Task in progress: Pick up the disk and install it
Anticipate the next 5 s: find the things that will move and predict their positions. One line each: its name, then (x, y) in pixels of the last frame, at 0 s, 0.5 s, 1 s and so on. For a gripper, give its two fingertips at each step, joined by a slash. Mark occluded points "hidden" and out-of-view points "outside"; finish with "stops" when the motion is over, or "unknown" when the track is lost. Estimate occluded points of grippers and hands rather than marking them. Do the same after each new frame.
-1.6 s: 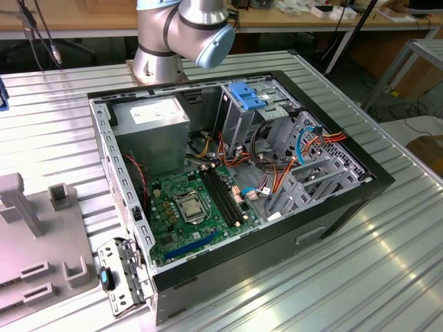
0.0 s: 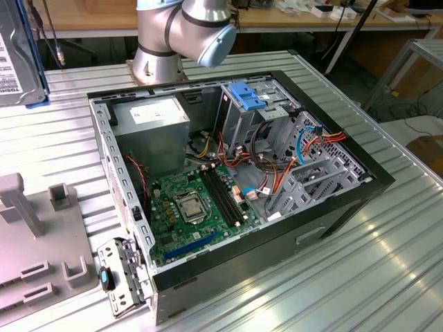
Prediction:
hard disk in blue caddy: (0, 46) (13, 46) (27, 45) (40, 45) (55, 44) (70, 44) (84, 43) (101, 42) (115, 41) (128, 40) (142, 40)
gripper: outside outside outside outside outside/(19, 12) outside/(39, 12) outside/(63, 11) outside/(81, 11) outside/(98, 10) outside/(114, 10) outside/(126, 10)

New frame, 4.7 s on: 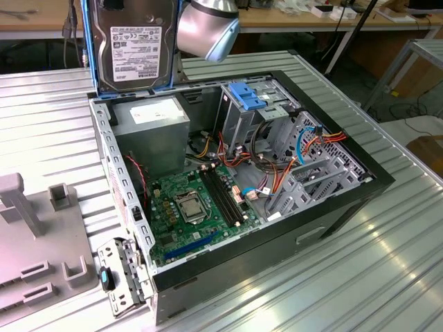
hard disk in blue caddy: (134, 40) (147, 40) (160, 39) (173, 38) (183, 38) (187, 38) (192, 39) (193, 40) (195, 41) stops
gripper: outside/(118, 10) outside/(134, 10) outside/(154, 10) outside/(167, 10) outside/(178, 10) outside/(182, 10) (175, 1)/(184, 11) (177, 4)/(185, 14) stops

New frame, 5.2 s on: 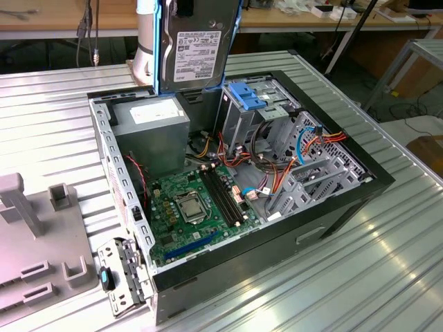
hard disk in blue caddy: (196, 43) (199, 43) (205, 43) (212, 42) (220, 45) (226, 50) (232, 54) (237, 57) (244, 59) (251, 62) (255, 63)
gripper: (179, 6)/(187, 16) (180, 6)/(188, 16) (189, 6)/(197, 16) (199, 6)/(208, 16) (205, 8)/(214, 18) (210, 13)/(219, 24) (216, 20)/(226, 31) (221, 22)/(231, 34) (231, 22)/(241, 33) (237, 25)/(247, 36) (248, 33)/(259, 45)

